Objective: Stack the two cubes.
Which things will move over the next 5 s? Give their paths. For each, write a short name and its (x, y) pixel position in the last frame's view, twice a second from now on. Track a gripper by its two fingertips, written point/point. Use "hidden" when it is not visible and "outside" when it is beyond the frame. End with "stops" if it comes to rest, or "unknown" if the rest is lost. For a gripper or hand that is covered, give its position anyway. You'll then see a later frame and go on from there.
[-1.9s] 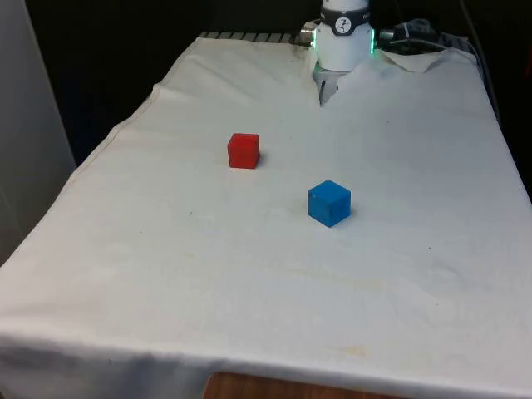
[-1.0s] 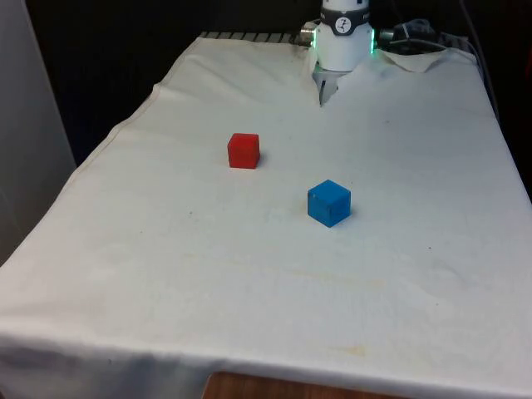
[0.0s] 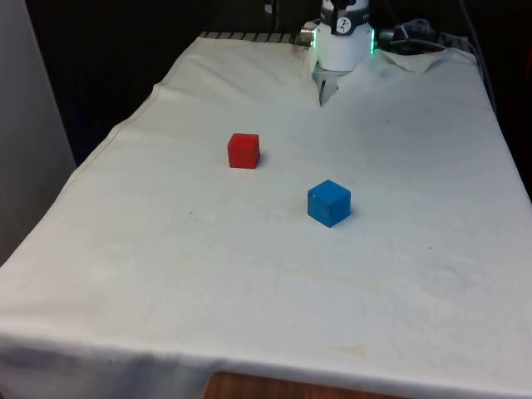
black two-finger gripper: (274, 28)/(333, 31) (269, 36)/(328, 38) (259, 48)/(316, 50) (247, 60)/(302, 63) (235, 73)/(289, 76) (229, 85)/(282, 88) (225, 95)/(277, 99) (222, 105)/(273, 107) (221, 117)/(271, 118) (220, 127)/(269, 128) (217, 134)/(266, 136)

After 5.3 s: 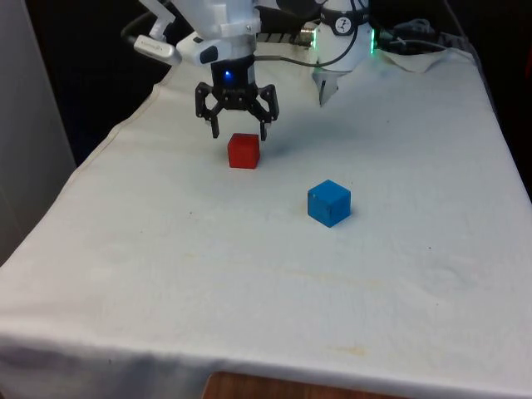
red cube: (244, 150) (244, 150) (244, 150) (242, 150) (244, 148) (249, 147) (257, 146) (269, 144) (286, 146) (305, 150) (322, 156)
black two-finger gripper: (215, 138)/(263, 140) (218, 144)/(265, 147) (222, 148)/(264, 151) (229, 150)/(258, 153) (230, 145)/(261, 149) (235, 144)/(266, 148) (242, 144)/(274, 147) (254, 144)/(287, 146) (270, 146)/(305, 149) (287, 150)/(324, 153) (304, 157)/(341, 160)

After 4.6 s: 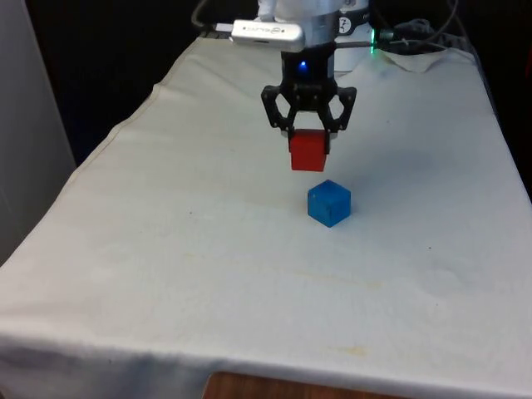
red cube: (308, 150) (325, 157) (335, 170) (331, 174) (327, 178) stops
black two-finger gripper: (291, 151)/(327, 154) (307, 159)/(344, 161) (318, 171)/(355, 174) (314, 175)/(351, 178) (310, 180)/(347, 182) (310, 182)/(347, 185) (306, 181)/(351, 184) (301, 178)/(356, 182) (301, 170)/(362, 174) (307, 154)/(370, 157) (311, 145)/(376, 146)

